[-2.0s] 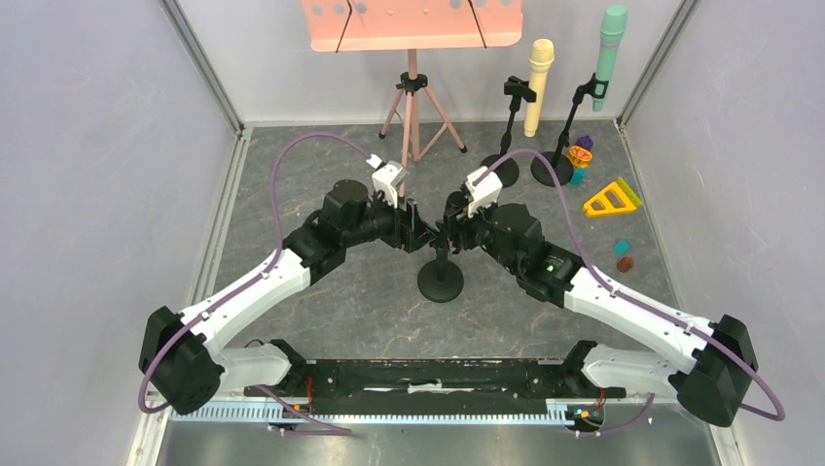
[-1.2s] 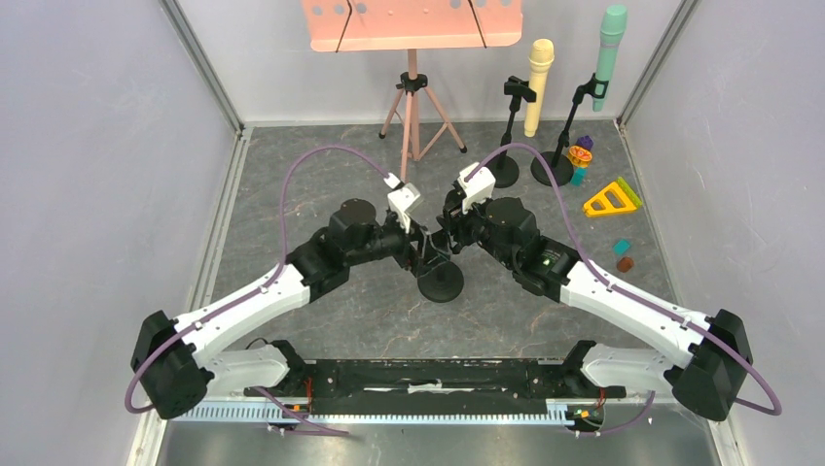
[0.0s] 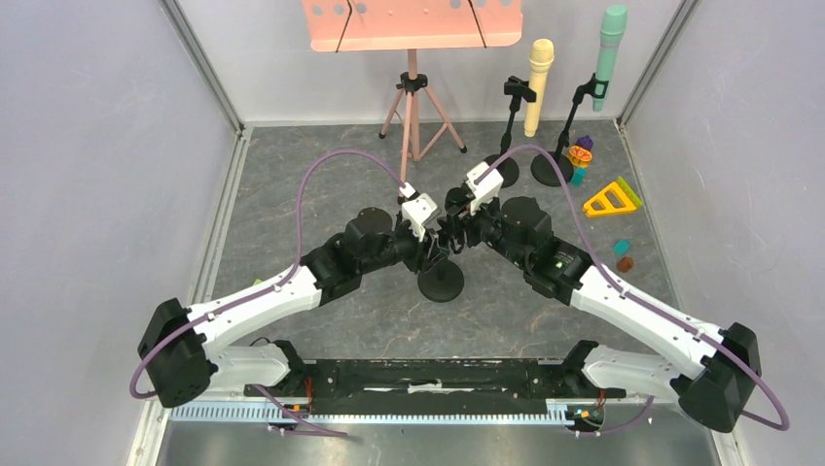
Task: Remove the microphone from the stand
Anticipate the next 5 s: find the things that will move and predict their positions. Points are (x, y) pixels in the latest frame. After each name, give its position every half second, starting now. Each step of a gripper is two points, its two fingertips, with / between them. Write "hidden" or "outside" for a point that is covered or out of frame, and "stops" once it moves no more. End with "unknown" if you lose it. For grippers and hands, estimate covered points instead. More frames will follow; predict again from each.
robot's right gripper: (440, 217)/(461, 201) (445, 214)/(460, 201) (454, 210)/(471, 200) stops

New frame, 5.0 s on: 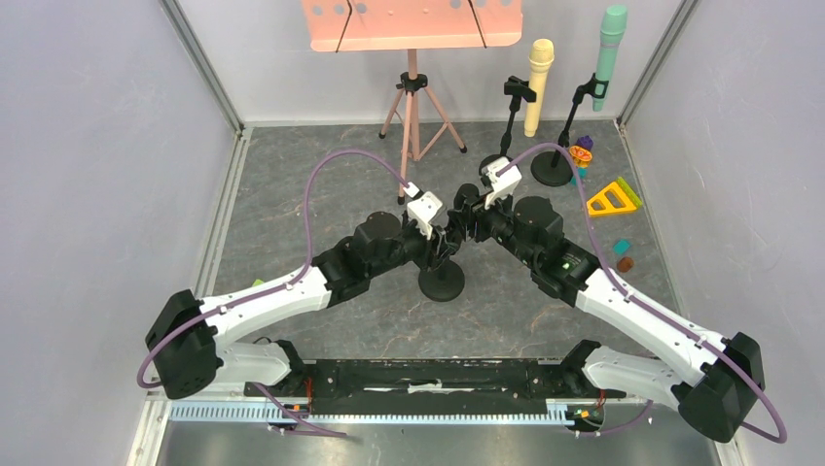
black microphone: (463, 215) (461, 215) (471, 221) (484, 228) (496, 234) (501, 231) (530, 219) (546, 232) (562, 246) (577, 257) (582, 254)
black round-base microphone stand: (441, 266) (441, 266) (440, 264) (440, 261) (439, 258) (410, 234) (362, 205) (361, 198) (360, 191) stops
robot's left gripper: (444, 233)/(456, 244) (442, 233)/(454, 244) (437, 231)/(453, 246) (435, 235)/(461, 258) (440, 247)/(446, 251) (402, 221)/(410, 224) (354, 197)/(363, 198) (343, 180)/(359, 180) (334, 189)/(367, 187) (332, 203)/(364, 198) (334, 219)/(364, 214)
robot's right gripper: (452, 208)/(469, 199) (453, 207)/(470, 197) (479, 194)/(497, 185) (485, 220)/(503, 212) (491, 224)/(509, 217) (496, 221)/(514, 216) (526, 207)/(544, 203) (552, 209)/(570, 209) (567, 215)/(584, 216) (572, 228)/(589, 229) (583, 227)/(601, 229)

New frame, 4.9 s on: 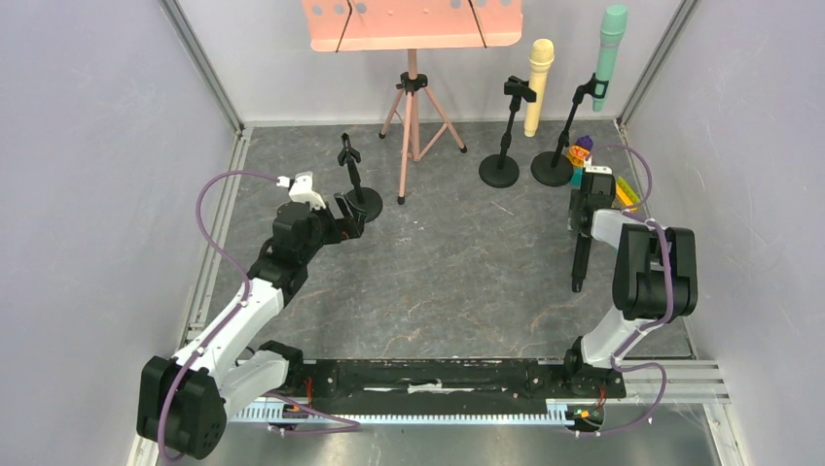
black microphone: (581, 254) (588, 260) (594, 265) (592, 264) (590, 262) (587, 261) (585, 261) (589, 262) stops
robot's left gripper: (333, 217)/(364, 212) (337, 222)/(367, 217) (345, 216)/(374, 214) (349, 213)/(377, 213) (351, 221)/(378, 220) (352, 223)/(379, 222) stops
robot's right gripper: (581, 225)/(598, 227) (590, 220)/(616, 225) (534, 207)/(557, 207) (520, 160)/(543, 156) (514, 143)/(535, 138) (509, 137)/(527, 130) (510, 132)/(523, 126) (516, 125)/(519, 124) (516, 123)/(526, 118) (521, 117)/(539, 110) (523, 127)/(544, 119)

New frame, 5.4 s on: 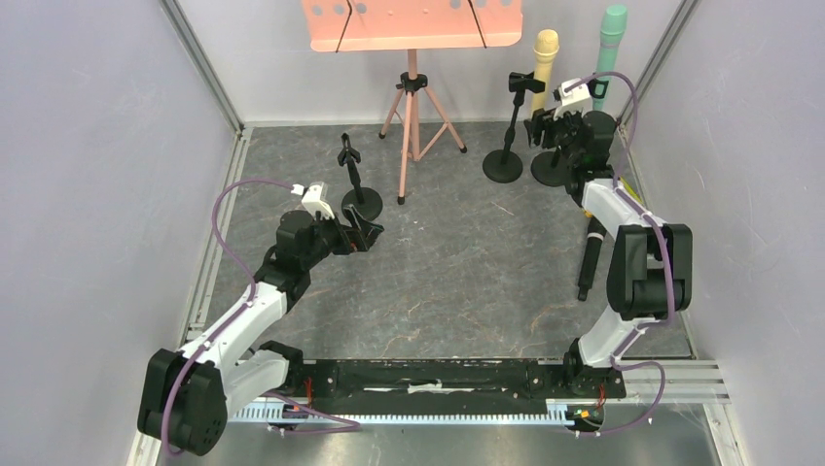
black round-base microphone stand: (511, 133) (509, 131) (508, 130) (509, 130) (509, 130) (509, 130) (509, 130) (506, 147) (482, 207) (457, 243) (453, 249)
yellow microphone: (541, 75) (539, 71) (538, 67) (540, 69) (540, 69) (540, 70) (540, 70) (536, 86) (508, 144) (480, 179) (476, 185)
robot's left gripper: (354, 228)/(381, 227) (354, 229)/(381, 227) (357, 229)/(383, 228) (361, 227)/(386, 228) (362, 227)/(387, 227) (362, 225)/(387, 226) (362, 227)/(387, 227) (362, 227)/(386, 228) (390, 230)/(413, 243) (430, 223)/(452, 244) (454, 222)/(467, 236)
robot's right gripper: (527, 121)/(550, 113) (526, 109)/(543, 100) (528, 113)/(538, 108) (524, 123)/(541, 115) (503, 157)/(523, 149) (498, 145)/(518, 138) (500, 137)/(509, 135) (497, 151)/(504, 148) (464, 222)/(471, 217) (443, 252)/(449, 247) (443, 260)/(448, 254)

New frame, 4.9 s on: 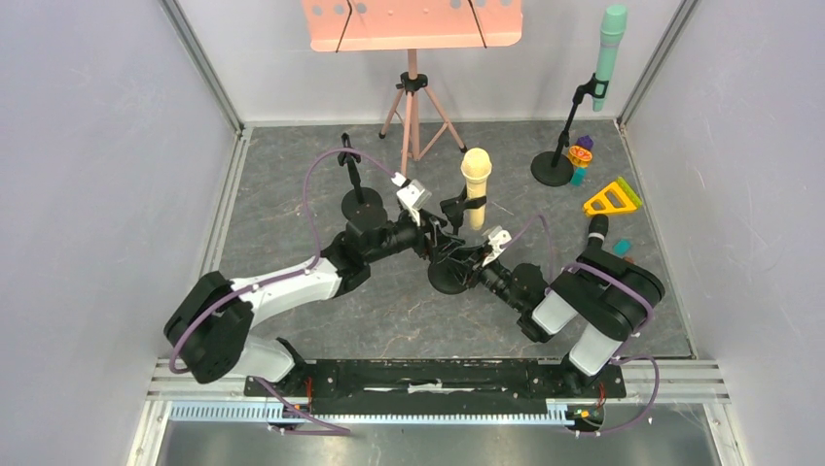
robot's left gripper: (448, 223)/(464, 240) (466, 229)/(468, 232) (468, 235)/(469, 237) (466, 238)/(467, 240) (465, 239)/(466, 241) (462, 236)/(463, 238) stops

